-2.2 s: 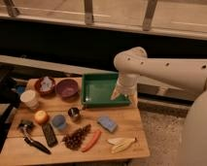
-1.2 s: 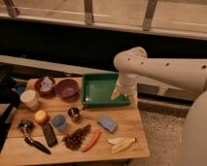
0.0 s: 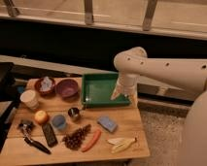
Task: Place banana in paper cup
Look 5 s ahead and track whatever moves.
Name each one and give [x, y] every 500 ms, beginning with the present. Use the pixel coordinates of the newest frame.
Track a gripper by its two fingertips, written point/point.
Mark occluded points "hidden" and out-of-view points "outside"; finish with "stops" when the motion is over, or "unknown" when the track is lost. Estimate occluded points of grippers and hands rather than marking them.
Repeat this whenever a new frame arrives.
peeled yellow banana: [122, 144] [122, 144] [122, 144] [122, 144] [122, 144] [122, 144] [122, 144] [122, 144] [124, 139] [121, 121] [113, 109]
blue and green sponge: [107, 124] [107, 124] [107, 124] [107, 124] [107, 124] [107, 124] [107, 124] [107, 124] [107, 123] [109, 118] [110, 119]
robot's right gripper: [114, 99]/[137, 106] [116, 99]/[139, 105] [124, 106]/[147, 116] [127, 110]/[149, 121] [125, 115]/[147, 126] [124, 126]/[144, 140] [119, 135]/[139, 148] [121, 138]/[136, 149] [128, 139]/[131, 141] [126, 120]/[127, 121] [117, 106]/[118, 107]

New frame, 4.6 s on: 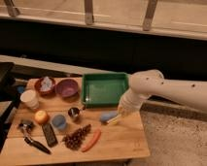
peeled yellow banana: [120, 116] [112, 107] [99, 95] [85, 83] [72, 74] [69, 73] [58, 68] [42, 66] [32, 66] [30, 67] [24, 75]
robot's right gripper: [123, 115]/[124, 116] [117, 106]/[118, 107] [117, 100]/[119, 101] [101, 81]/[103, 82] [79, 73]/[80, 73] [77, 72]/[79, 72] [65, 67]/[67, 68] [49, 64]/[51, 64] [40, 65]/[41, 65] [38, 65]/[40, 66] [26, 72]/[27, 73]

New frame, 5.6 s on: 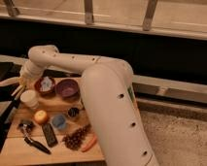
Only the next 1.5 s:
peeled yellow banana: [17, 85] [14, 90] [19, 93] [24, 95]
robot's right gripper: [25, 83]/[27, 83] [22, 88]/[26, 89] [15, 88]/[34, 93] [17, 87]/[40, 93]

